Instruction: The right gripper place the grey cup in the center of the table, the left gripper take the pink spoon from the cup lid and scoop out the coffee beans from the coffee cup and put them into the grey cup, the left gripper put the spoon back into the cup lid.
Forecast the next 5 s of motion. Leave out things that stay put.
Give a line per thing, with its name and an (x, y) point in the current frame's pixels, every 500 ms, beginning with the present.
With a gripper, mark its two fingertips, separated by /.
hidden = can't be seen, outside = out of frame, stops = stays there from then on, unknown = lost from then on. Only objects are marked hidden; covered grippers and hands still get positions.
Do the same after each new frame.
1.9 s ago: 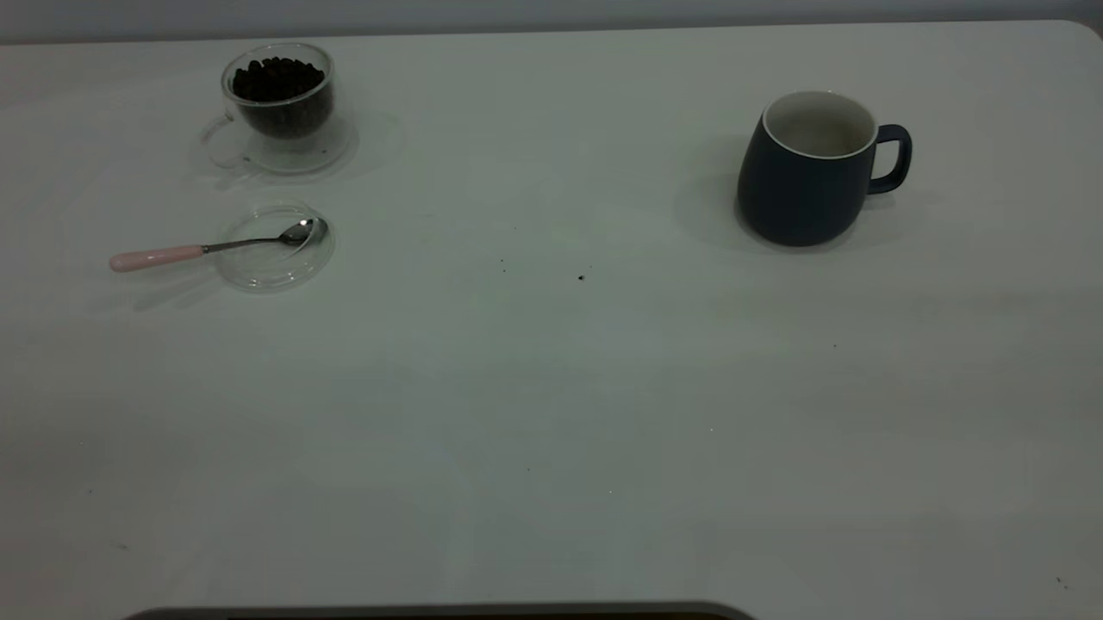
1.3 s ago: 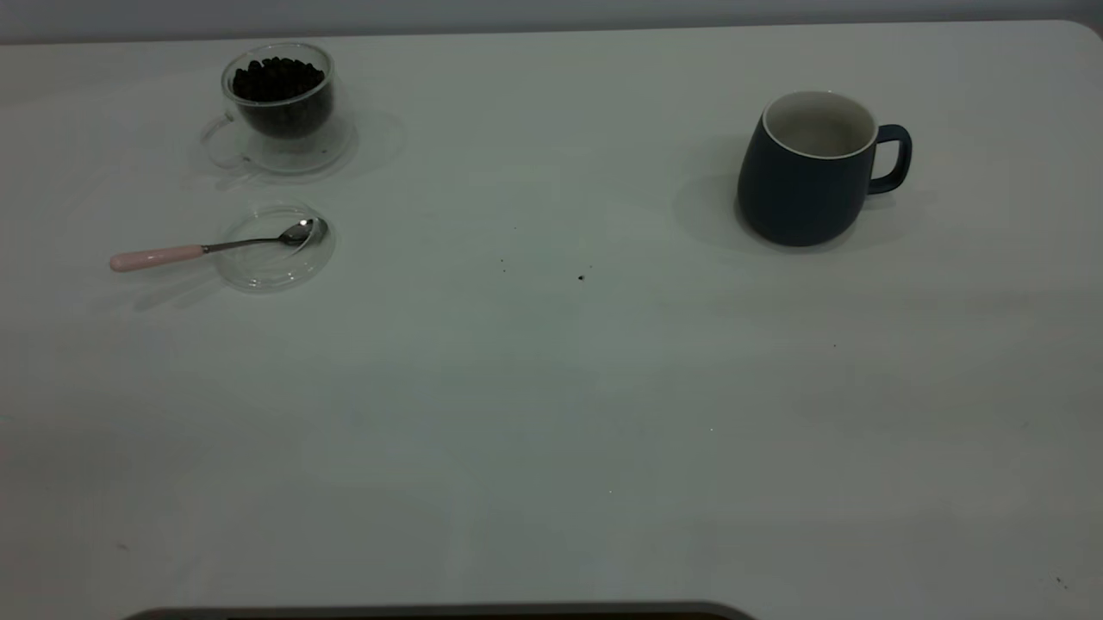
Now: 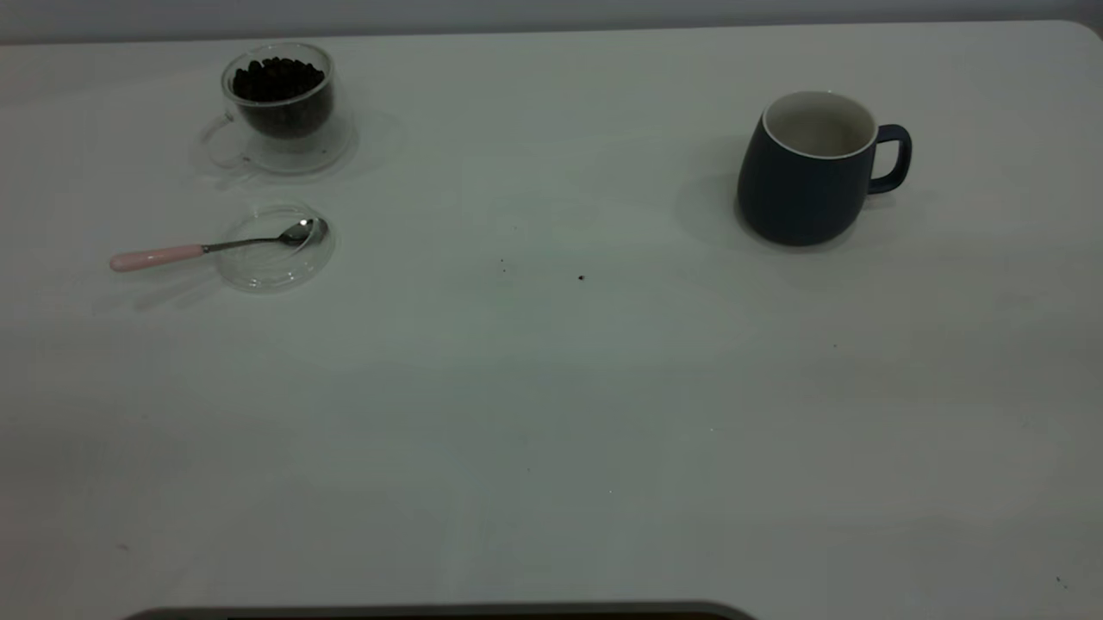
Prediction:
dark grey mug: (817, 169) (817, 169) (817, 169) (817, 169) (817, 169) (740, 168) (595, 191) (559, 196) stops
robot's right gripper: outside outside outside (984, 177)/(1007, 119) (910, 190)/(915, 131) (797, 201)/(798, 140) (653, 229)/(658, 164) (624, 143)/(657, 87) outside outside outside

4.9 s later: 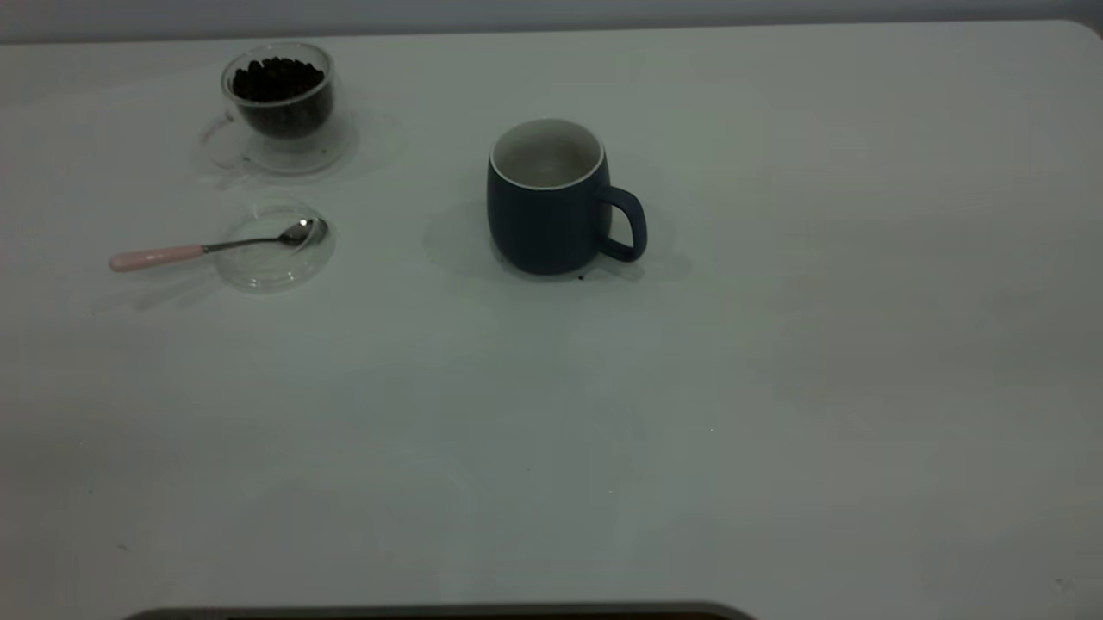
robot's left gripper: outside outside outside outside outside outside outside outside outside outside outside/(2, 163)

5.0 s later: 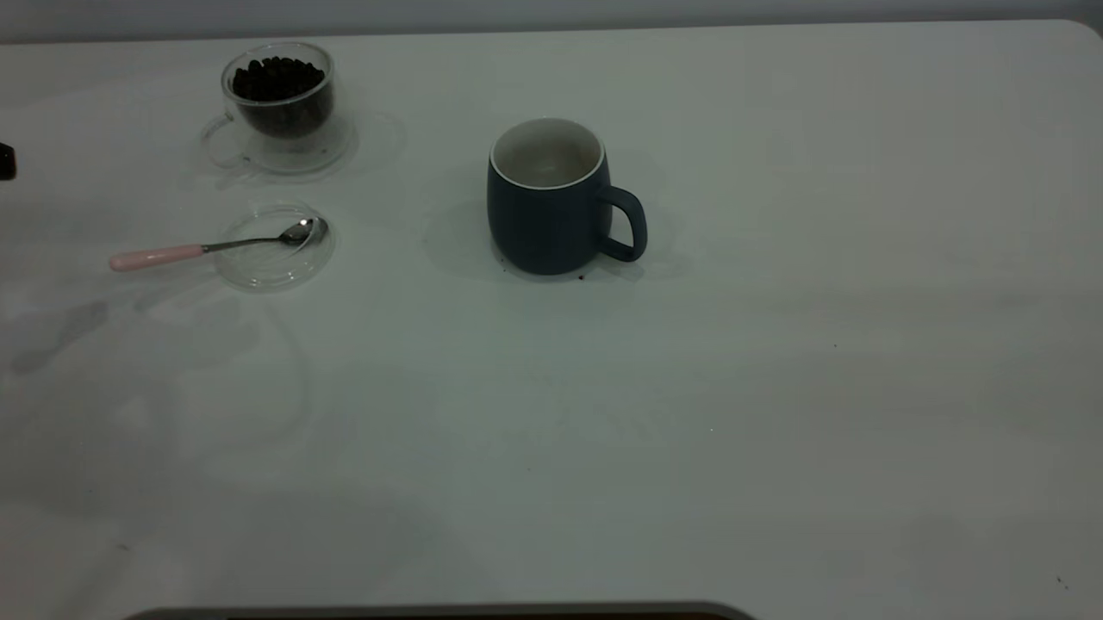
pink-handled spoon: (219, 246) (219, 246) (219, 246) (219, 246) (220, 244) (222, 240) (220, 235) (195, 219) (149, 149) (120, 54) (168, 61)
robot's left gripper: outside/(2, 163) (56, 315)/(77, 254) (85, 300)/(96, 239) (138, 296)/(154, 237) (147, 269)/(157, 228) (150, 258)/(156, 223) (152, 245)/(154, 234) (117, 239)/(119, 228) (51, 130)/(53, 119) (39, 29)/(43, 21) (106, 42)/(113, 37)

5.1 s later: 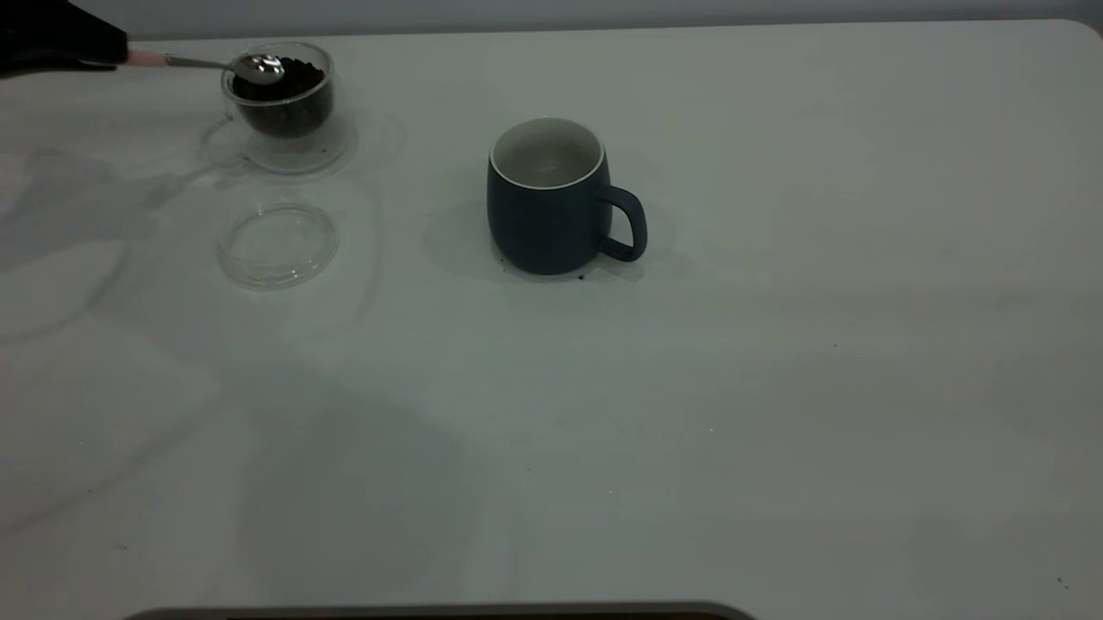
pink-handled spoon: (176, 62) (194, 64) (204, 83) (207, 91) (202, 92) (197, 91) (186, 87) (175, 83) (167, 67) (190, 62) (283, 64)
robot's left gripper: (117, 47)/(123, 42) (134, 47)/(140, 44) (142, 77)/(149, 73) (145, 88)/(151, 82) (134, 88)/(140, 79) (132, 87)/(137, 75) (128, 97)/(131, 84) (112, 91)/(113, 77) (96, 74)/(95, 60) (118, 73)/(118, 59) (220, 71)/(221, 57)

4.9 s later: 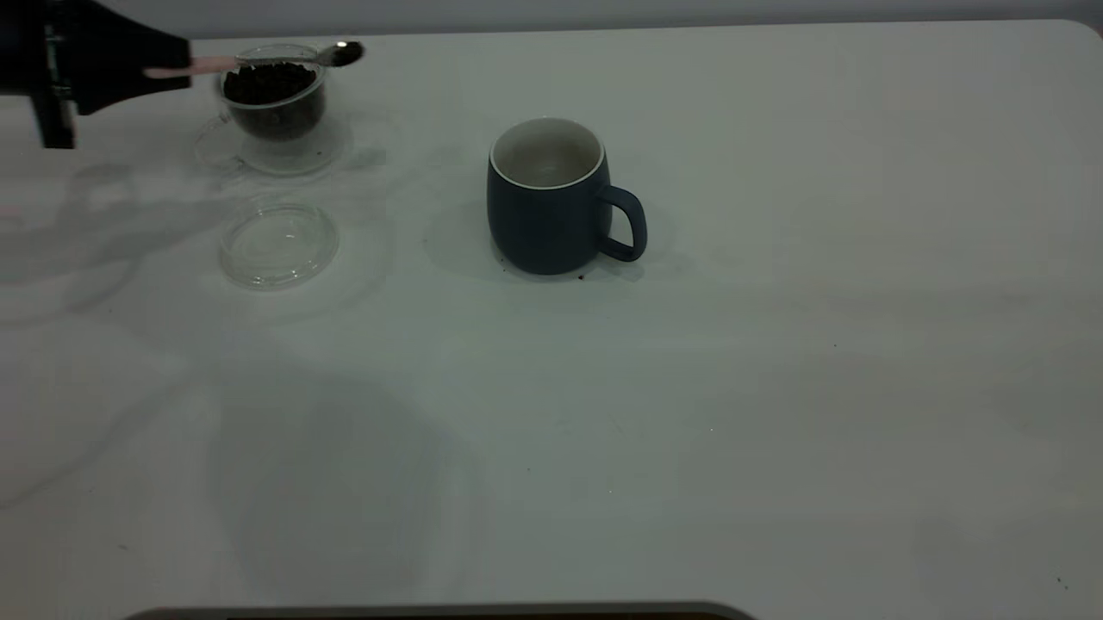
pink-handled spoon: (253, 62) (372, 70) (412, 93) (443, 112) (447, 118) (339, 124) (210, 129) (88, 139) (133, 246) (199, 244) (212, 243)
robot's left gripper: (189, 70)/(189, 56) (313, 74)/(315, 61) (367, 91)/(369, 78) (376, 109)/(378, 100) (386, 111)/(388, 110) (335, 41)/(337, 35) (130, 51)/(130, 41) outside (50, 270)/(51, 259) (129, 267)/(132, 257) (144, 260)/(149, 250)

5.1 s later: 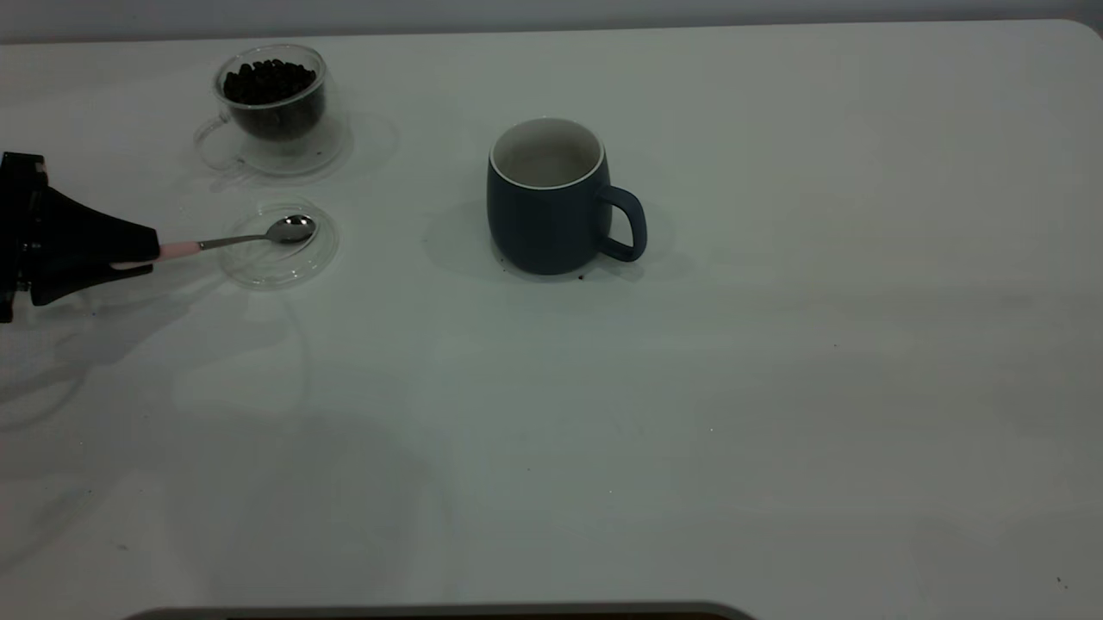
pink-handled spoon: (214, 243) (216, 242) (227, 242) (239, 245) stops
robot's left gripper: (144, 260)/(149, 250) (144, 258)/(148, 248) (171, 270)/(176, 259) (171, 274)/(185, 248) (146, 266)/(163, 235) (51, 76)/(82, 46) outside outside outside outside outside

